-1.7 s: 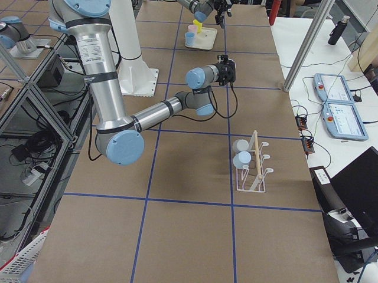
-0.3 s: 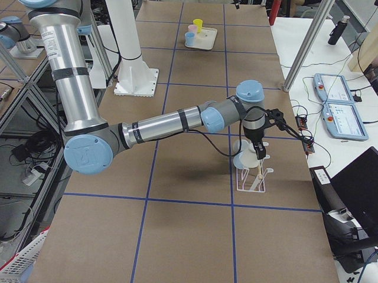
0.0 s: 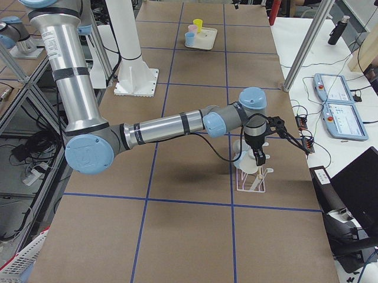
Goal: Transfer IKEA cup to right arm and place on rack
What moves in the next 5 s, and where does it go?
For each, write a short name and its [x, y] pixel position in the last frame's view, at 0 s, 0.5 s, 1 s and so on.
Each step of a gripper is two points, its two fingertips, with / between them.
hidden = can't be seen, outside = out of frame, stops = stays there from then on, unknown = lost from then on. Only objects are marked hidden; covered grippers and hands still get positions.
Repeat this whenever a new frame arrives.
white cup: [249, 163] [248, 165] [247, 166] [246, 167] [246, 168] [245, 171] [244, 174] stops
robot's left gripper: [235, 7]/[236, 9] [234, 6]/[234, 9] [233, 6]/[234, 9] [233, 6]/[234, 9] [233, 6]/[234, 9] [233, 6]/[233, 8] [228, 6]/[229, 9] [217, 7]/[216, 11] [206, 10]/[205, 14] [201, 14]/[200, 17] [199, 17]/[197, 21]
robot's right gripper: [254, 153]/[259, 164] [254, 154]/[259, 166] [253, 156]/[257, 168] [252, 157]/[256, 169] [251, 158]/[256, 170] [250, 160]/[254, 171] [249, 157]/[256, 174] [254, 150]/[259, 166] [254, 136]/[258, 152] [251, 127]/[254, 143] [249, 125]/[251, 141]

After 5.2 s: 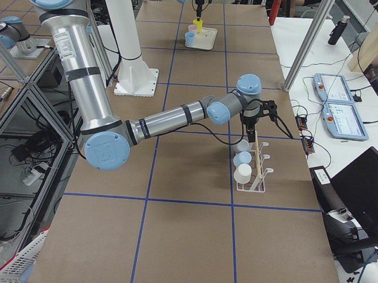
yellow cup: [198, 25] [203, 22] [208, 19] [213, 16] [214, 20] [214, 25] [201, 25] [194, 24] [193, 23] [192, 22] [189, 21]
robot's left gripper: [199, 18]/[197, 21] [197, 21]/[196, 23] [197, 22]/[197, 22] [212, 13]/[212, 13] [217, 13]/[217, 13] [211, 24]/[211, 24] [199, 32]/[199, 32] [190, 29]/[190, 28] [191, 28]/[191, 27] [188, 27]/[188, 26] [184, 27]/[184, 27]
robot's right gripper: [248, 125]/[251, 141] [247, 122]/[249, 138] [243, 110]/[244, 126] [236, 96]/[235, 112] [225, 74]/[222, 89] [216, 52]/[213, 70] [206, 40]/[205, 58] [195, 26]/[195, 43] [194, 18]/[193, 34] stops

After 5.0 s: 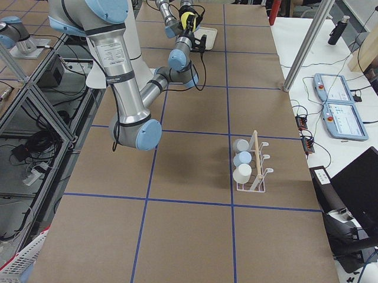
yellow cup: [189, 21] [190, 21] [196, 29] [214, 53] [234, 79] [260, 105] [275, 124] [274, 134] [271, 140] [268, 144] [265, 147]
robot's left gripper: [184, 27]/[184, 27] [185, 28]/[187, 25] [200, 30]/[207, 17] [219, 30]/[223, 23] [231, 19]/[232, 18] [227, 16]/[228, 18] [222, 16]/[222, 18] [221, 15]/[221, 17] [220, 15]/[220, 17] [218, 15]/[218, 17] [212, 16]/[213, 19]
robot's right gripper: [193, 16]/[192, 31] [193, 18]/[192, 29] [199, 22]/[198, 33] [214, 48]/[214, 60] [238, 71]/[239, 82] [265, 97]/[268, 107] [281, 117]/[286, 128] [278, 127]/[283, 138] [274, 133]/[278, 144] [270, 135]/[274, 146] [266, 133]/[272, 147]

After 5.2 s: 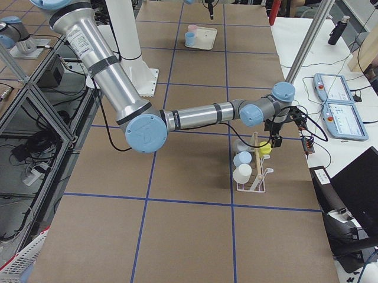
pink cup: [193, 31] [193, 31] [193, 31] [196, 27] [200, 23] [204, 20] [215, 17] [214, 18] [210, 19] [205, 19] [203, 17]
robot's left gripper: [210, 17]/[211, 20] [199, 19]/[199, 23] [193, 21]/[193, 26] [192, 26]/[191, 30] [191, 28]/[191, 28] [201, 18]/[201, 18] [213, 17]/[213, 17] [213, 22]/[213, 22] [209, 26]/[209, 25] [202, 27]/[202, 26] [202, 26]/[203, 26]
robot's right gripper: [266, 131]/[273, 146] [269, 122]/[276, 137] [269, 119]/[275, 134] [268, 121]/[274, 136] [268, 120]/[273, 135] [261, 103]/[263, 119] [240, 79]/[239, 96] [221, 59]/[219, 77] [213, 47]/[211, 66] [215, 34]/[213, 53] [213, 24]/[210, 42]

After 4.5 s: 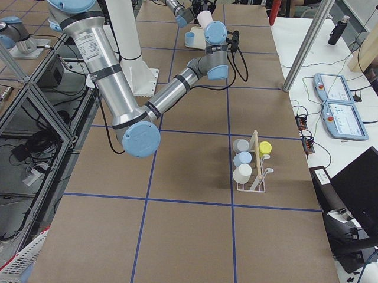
pink cup: [206, 19] [203, 17] [201, 14] [198, 12] [195, 12] [193, 12] [192, 12] [192, 12] [195, 12] [212, 24] [237, 46]
robot's left gripper: [202, 27]/[202, 26] [202, 26]/[202, 26] [201, 23]/[202, 22] [194, 18]/[194, 17] [188, 18]/[189, 18] [187, 19]/[187, 18] [186, 19]/[187, 19] [187, 19]/[187, 19] [187, 22]/[194, 14] [206, 17]/[214, 4] [219, 13]/[224, 4]
robot's right gripper: [215, 35]/[212, 53] [213, 24]/[211, 43] [203, 18]/[201, 36] [198, 11]/[196, 29] [197, 9]/[195, 26] [197, 8]/[195, 25] [197, 8]/[195, 24] [196, 9]/[194, 23] [197, 9]/[195, 21] [212, 12]/[210, 25] [236, 34]/[235, 47]

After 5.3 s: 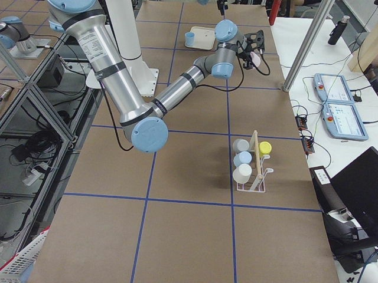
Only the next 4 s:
pink cup: [253, 60] [270, 95] [282, 124] [283, 142] [277, 149] [273, 153] [270, 157] [268, 158] [266, 159]
robot's right gripper: [252, 52]/[252, 65] [270, 87]/[274, 97] [286, 119]/[293, 129] [284, 137]/[291, 148] [277, 142]/[283, 153] [274, 144]/[280, 156] [271, 148]/[277, 160] [269, 151]/[274, 163] [266, 149]/[272, 163]

